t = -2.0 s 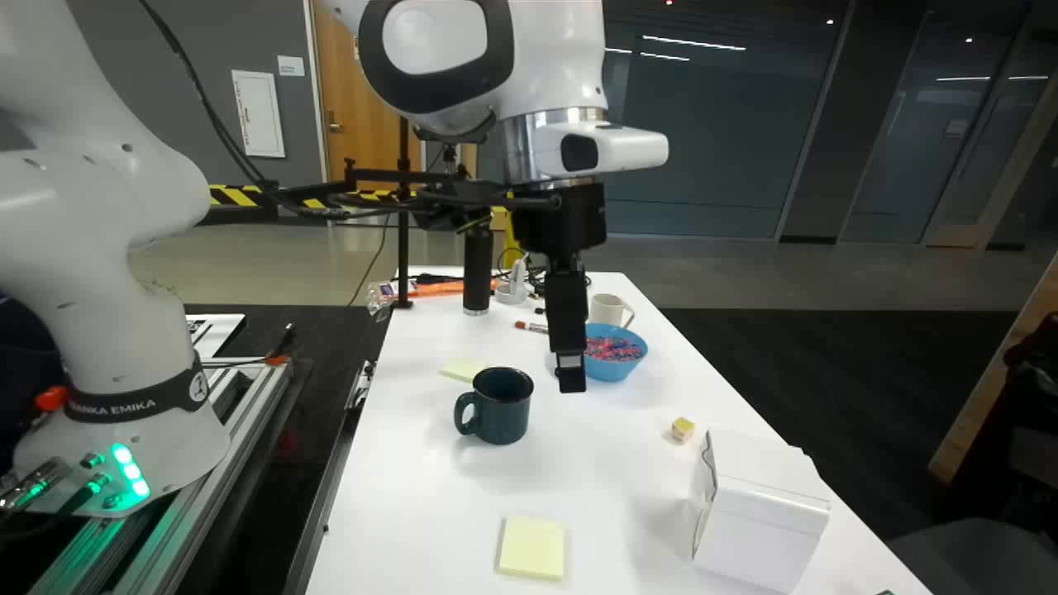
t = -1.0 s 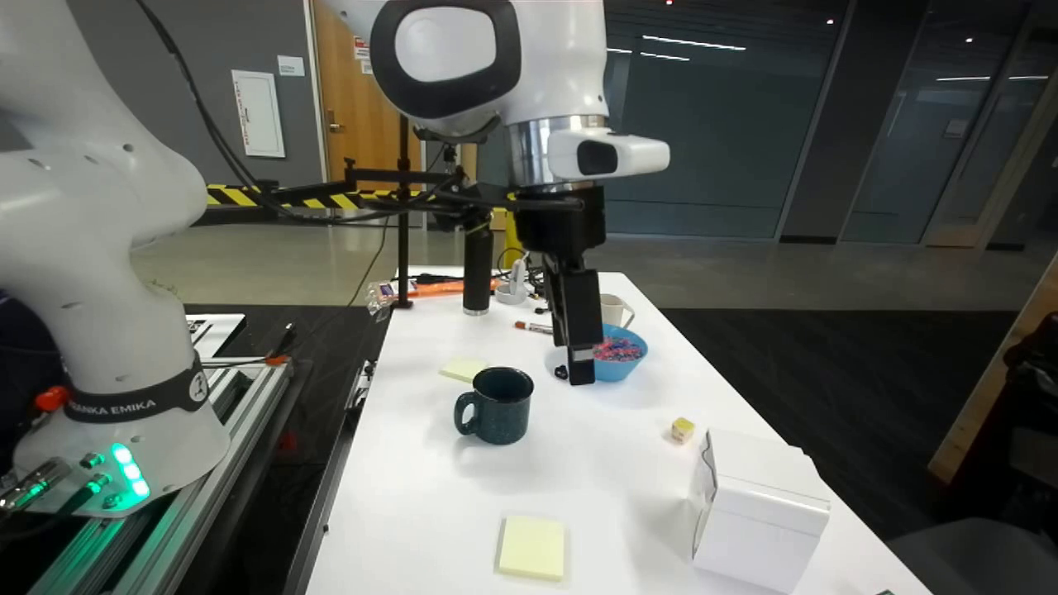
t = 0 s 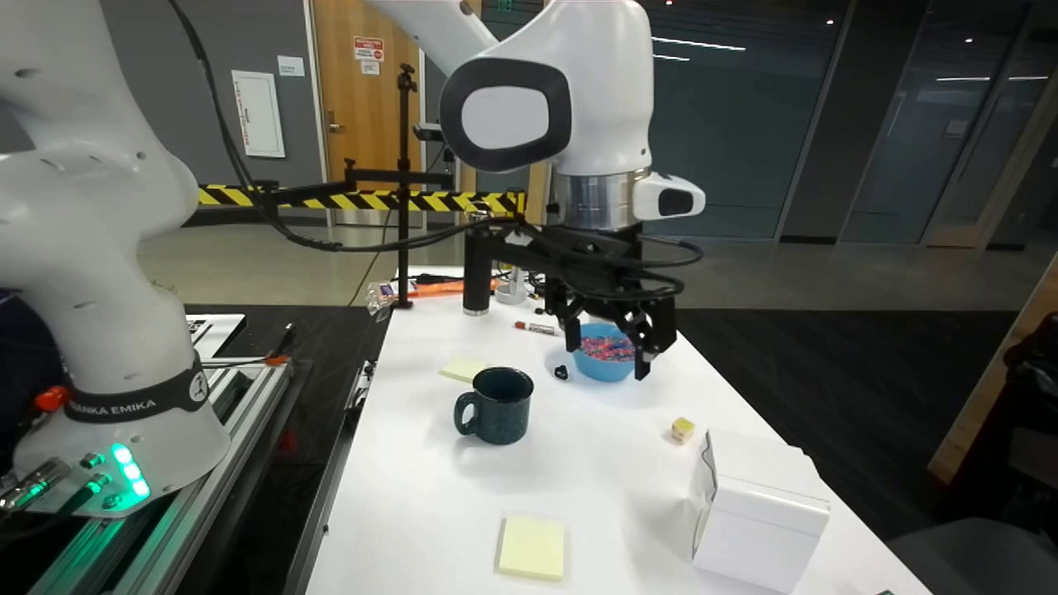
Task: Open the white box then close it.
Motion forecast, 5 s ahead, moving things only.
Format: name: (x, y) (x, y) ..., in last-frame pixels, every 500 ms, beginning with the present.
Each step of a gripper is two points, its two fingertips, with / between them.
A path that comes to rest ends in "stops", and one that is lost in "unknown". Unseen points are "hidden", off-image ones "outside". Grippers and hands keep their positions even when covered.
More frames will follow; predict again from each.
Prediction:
gripper: (641, 376)/(578, 351) (660, 397)/(590, 372) (677, 403)/(605, 378) (662, 399)/(588, 382) (665, 406)/(592, 397) (680, 422)/(607, 416) (689, 424)/(618, 420) (700, 431)/(629, 427) (709, 440)/(638, 435) (711, 445)/(640, 440) (711, 450)/(641, 444)

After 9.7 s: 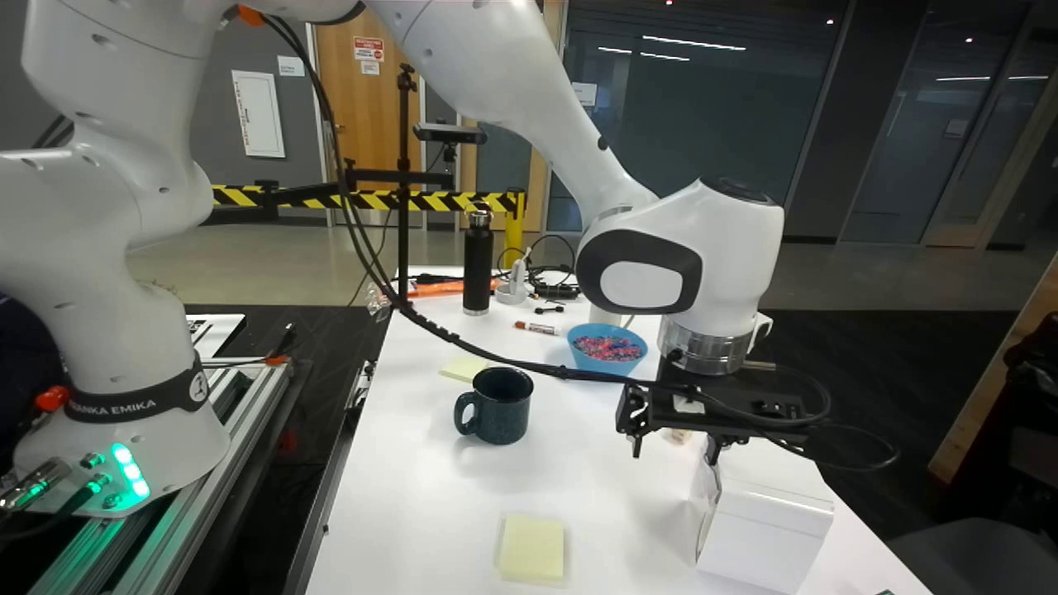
white box with clear tilt-out drawer: (762, 512) (762, 513) (762, 514) (762, 516) (762, 516) (760, 518) (757, 521) (757, 521) (760, 522) (762, 524) (765, 535)
gripper: (708, 463)/(638, 455) (708, 463)/(638, 456) (705, 470)/(635, 461) (703, 477)/(634, 467) (704, 477)/(634, 468) (691, 482)/(646, 476) (676, 499)/(640, 493) (678, 498)/(668, 497) (680, 502)/(672, 501) (681, 505)/(674, 505) (683, 514)/(675, 514)

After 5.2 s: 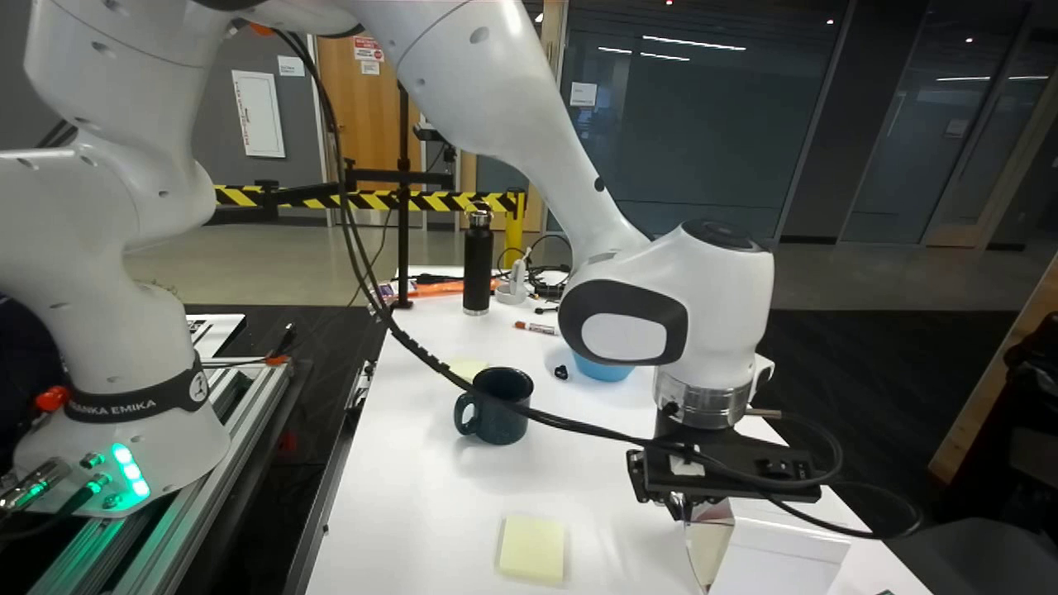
white box with clear tilt-out drawer: (767, 542) (776, 557) (782, 554) (781, 552) (785, 547) (789, 558) (794, 564) (800, 567) (800, 567) (814, 555) (822, 545)
gripper: (682, 521)/(674, 520) (688, 536)/(680, 536) (689, 541)/(681, 542) (688, 543)/(680, 545) (698, 555)/(690, 558) (700, 577)/(692, 580) (698, 585)/(689, 587) (700, 580)/(691, 581) (699, 578)/(690, 579) (716, 584)/(708, 587) (726, 589)/(719, 593)

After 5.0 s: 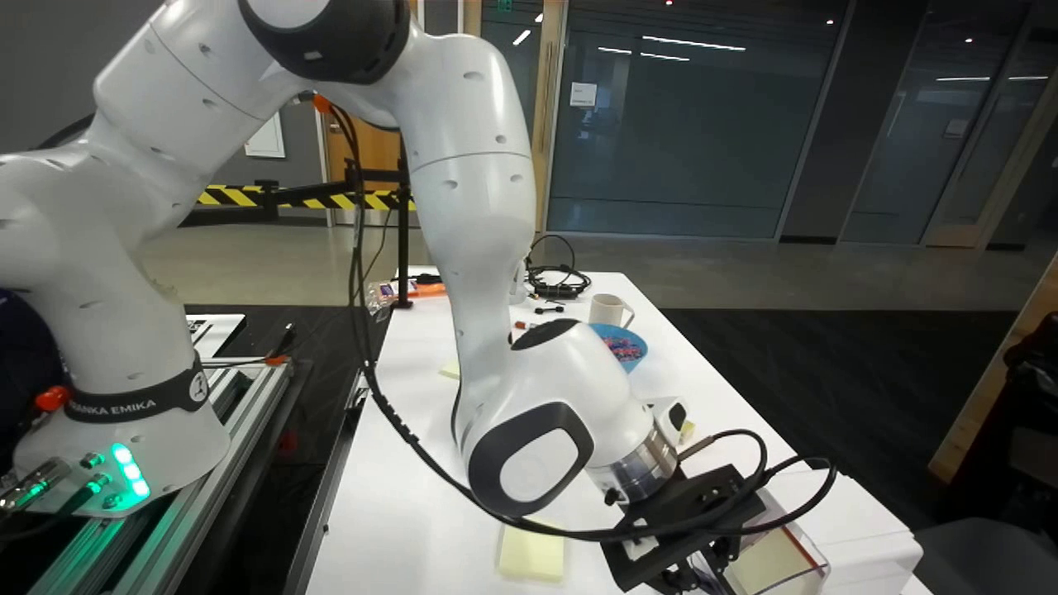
gripper: (726, 589)/(719, 593) (733, 589)/(726, 593) outside outside outside outside (778, 577)/outside (778, 574)/outside (742, 560)/outside (691, 529)/(613, 550) (652, 459)/(573, 465)

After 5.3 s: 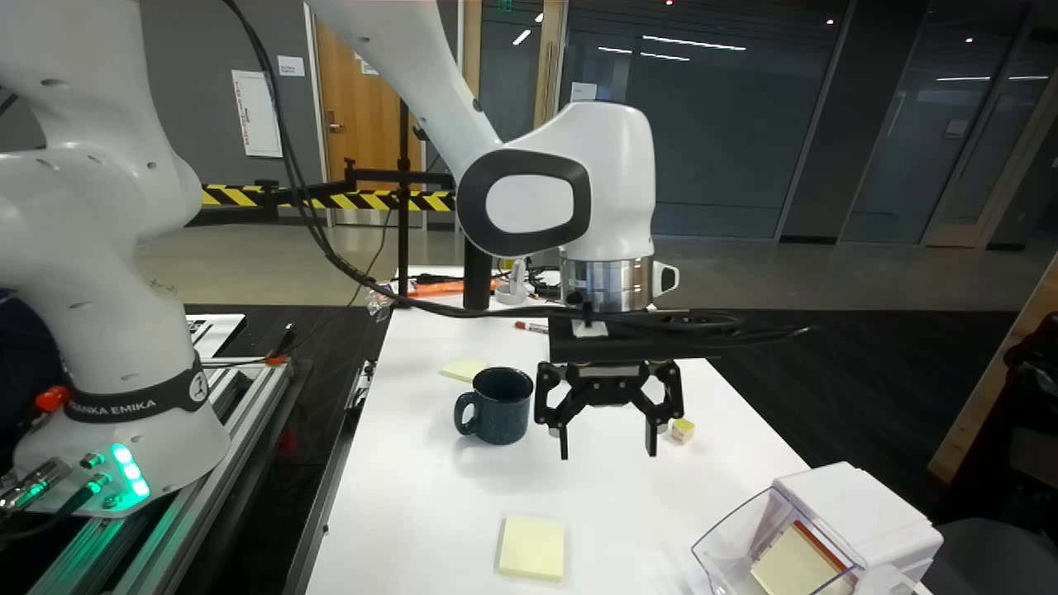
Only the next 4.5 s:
gripper: (649, 453)/(569, 456) (676, 475)/(592, 475) (702, 501)/(621, 496) (747, 543)/(661, 544) (756, 557)/(677, 573) (759, 576)/outside (763, 573)/outside (757, 571)/outside (747, 588)/outside (746, 590)/outside

